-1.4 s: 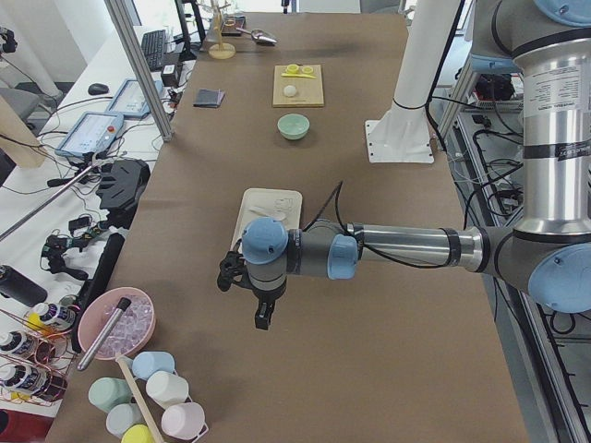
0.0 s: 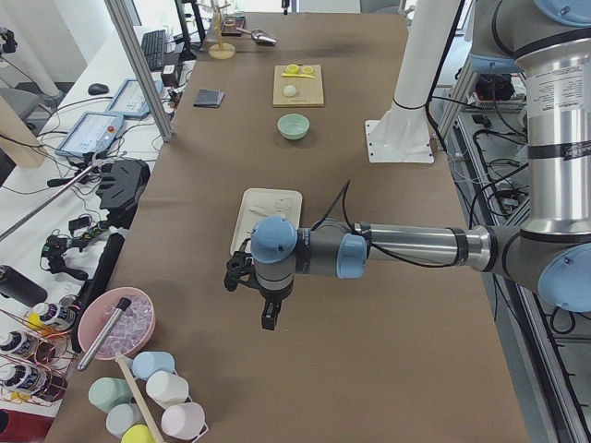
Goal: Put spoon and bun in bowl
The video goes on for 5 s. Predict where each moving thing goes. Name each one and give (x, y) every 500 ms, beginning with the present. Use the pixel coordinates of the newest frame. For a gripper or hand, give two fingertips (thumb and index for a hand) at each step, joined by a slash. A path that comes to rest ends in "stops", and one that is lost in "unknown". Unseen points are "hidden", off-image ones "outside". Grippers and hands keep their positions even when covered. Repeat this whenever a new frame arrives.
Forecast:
robot's left gripper: (272, 322)/(281, 289) (275, 324)/(284, 291) (275, 324)/(284, 291) (275, 324)/(284, 291) (272, 321)/(282, 288) (264, 312)/(275, 280) (250, 279)/(260, 248) (239, 238)/(248, 211) (240, 208)/(250, 188) (244, 210)/(255, 194) (253, 214)/(263, 201)
robot's right gripper: (287, 13)/(284, 7) (287, 14)/(285, 7) (287, 14)/(285, 8) (287, 14)/(284, 8) (286, 14)/(284, 8) (286, 15)/(283, 10) (286, 28)/(284, 23) (289, 42)/(285, 36) (290, 61)/(285, 54) (287, 68)/(282, 61) (285, 70)/(280, 62)

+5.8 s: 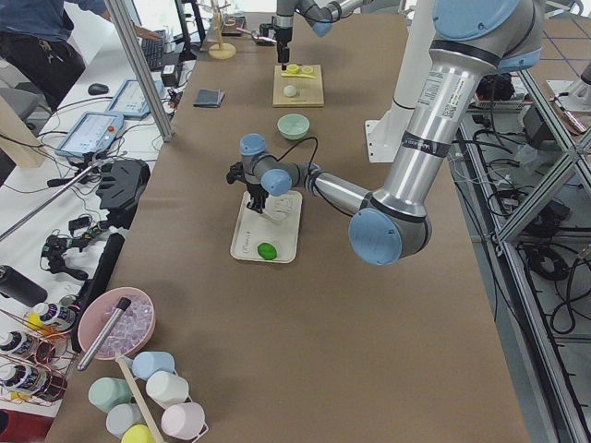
white spoon: (270, 213) (272, 183) (275, 152) (277, 125) (281, 121) (285, 118) (286, 123) hidden hidden hidden (286, 126)
white round bun: (289, 90) hidden hidden hidden hidden hidden hidden hidden hidden hidden (294, 131)
hand on the right: (156, 34)/(163, 38) (140, 37)/(146, 41) (125, 39)/(129, 44) (110, 41)/(112, 47) (99, 38)/(103, 43) (88, 35)/(93, 39) (63, 54)/(69, 58) (31, 76)/(41, 83) (14, 86)/(27, 95) outside outside
robot's left gripper: (260, 213)/(263, 208) (259, 188)/(261, 185) (262, 149)/(263, 146) (269, 126)/(269, 123) (273, 117)/(274, 114) (276, 118)/(277, 115) (275, 121)/(276, 111) (268, 122)/(270, 104) (260, 153)/(266, 133) (255, 170)/(262, 149) (255, 177)/(262, 156)
robot's right gripper: (284, 69)/(280, 62) (284, 71)/(280, 64) (284, 78)/(281, 70) (288, 85)/(284, 77) (290, 88)/(286, 79) (291, 89)/(288, 83) (291, 88)/(290, 86) (286, 87)/(285, 86) (281, 103)/(281, 102) (288, 119)/(288, 116) (284, 108)/(283, 100)

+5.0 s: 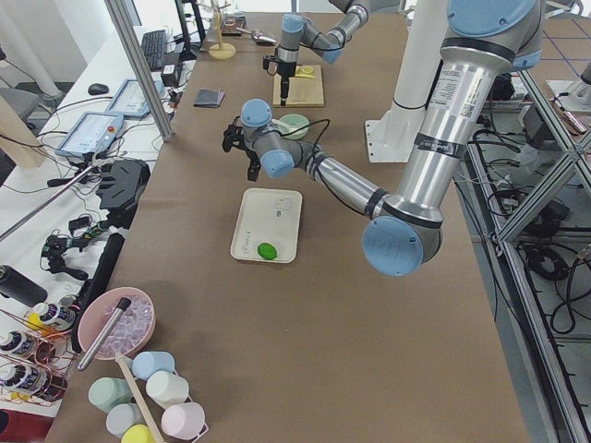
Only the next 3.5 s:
robot's left gripper: (255, 179)/(262, 157) (251, 214)/(261, 192) (262, 261)/(274, 235) (286, 293)/(297, 265) (286, 313)/(296, 285) (295, 312)/(300, 283) (287, 303)/(291, 272) (287, 304)/(292, 273)
robot's right gripper: (282, 105)/(282, 97) (265, 72)/(263, 63) (267, 44)/(263, 36) (283, 23)/(281, 16) (300, 15)/(299, 10) (299, 10)/(299, 5) (298, 8)/(298, 2) (302, 7)/(302, 0)

